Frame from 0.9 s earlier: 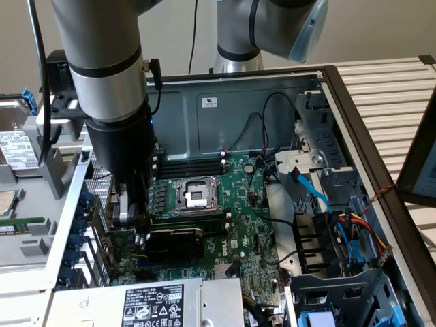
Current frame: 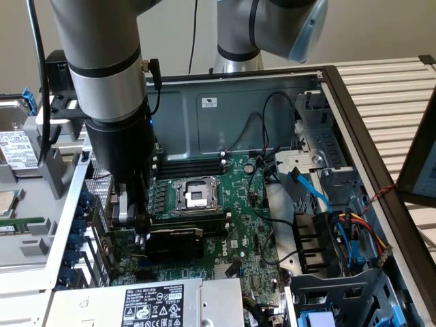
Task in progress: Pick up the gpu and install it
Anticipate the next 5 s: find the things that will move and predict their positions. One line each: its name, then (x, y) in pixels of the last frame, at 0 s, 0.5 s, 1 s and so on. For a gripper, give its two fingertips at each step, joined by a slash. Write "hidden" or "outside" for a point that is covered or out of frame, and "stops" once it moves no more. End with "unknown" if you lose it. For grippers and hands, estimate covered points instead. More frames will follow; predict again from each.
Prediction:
robot gripper: (142, 232)/(143, 228) (142, 232)/(143, 228) (142, 233)/(143, 228) (142, 233)/(143, 228) (142, 233)/(143, 228) (141, 234)/(142, 229) (141, 234)/(142, 229) (141, 232)/(143, 227) (143, 229)/(144, 224) (153, 230)/(155, 225) (160, 230)/(161, 225)

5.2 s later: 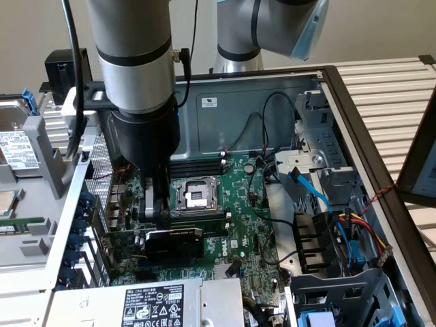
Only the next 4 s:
robot gripper: (163, 230)/(164, 225) (163, 231)/(165, 226) (163, 232)/(164, 227) (161, 232)/(163, 227) (160, 232)/(161, 228) (159, 233)/(160, 228) (156, 233)/(157, 229) (153, 233)/(154, 228) (152, 228)/(153, 223)

